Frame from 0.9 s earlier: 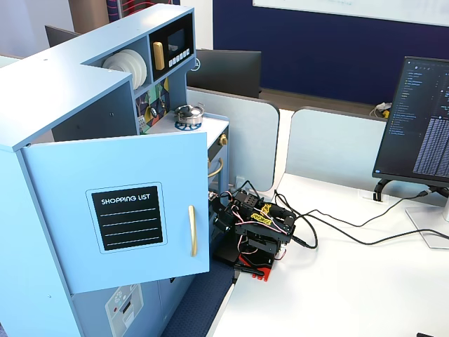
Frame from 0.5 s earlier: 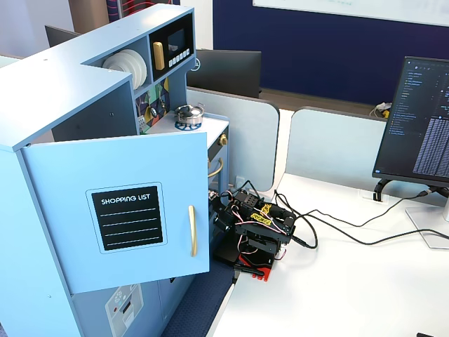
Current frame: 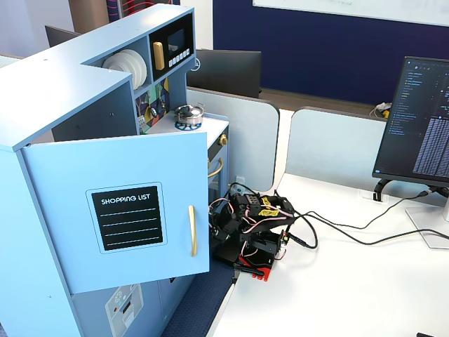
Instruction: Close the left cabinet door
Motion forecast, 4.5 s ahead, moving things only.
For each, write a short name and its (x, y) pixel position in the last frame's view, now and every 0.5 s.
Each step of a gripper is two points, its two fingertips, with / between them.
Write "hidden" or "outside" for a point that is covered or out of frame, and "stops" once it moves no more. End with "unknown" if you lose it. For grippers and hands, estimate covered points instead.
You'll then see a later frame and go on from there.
light blue cabinet door with shopping list: (126, 212) (126, 212) (126, 212) (128, 212) (124, 205) (116, 198) (103, 190) (93, 184) stops
black robot gripper: (199, 241)/(204, 247) (218, 275)/(229, 280) (224, 298)/(234, 303) (218, 312)/(229, 318) (187, 289)/(195, 297) (161, 265)/(167, 274) (141, 241)/(145, 249) (134, 220)/(136, 227) (174, 216)/(175, 220) (206, 221)/(206, 226)

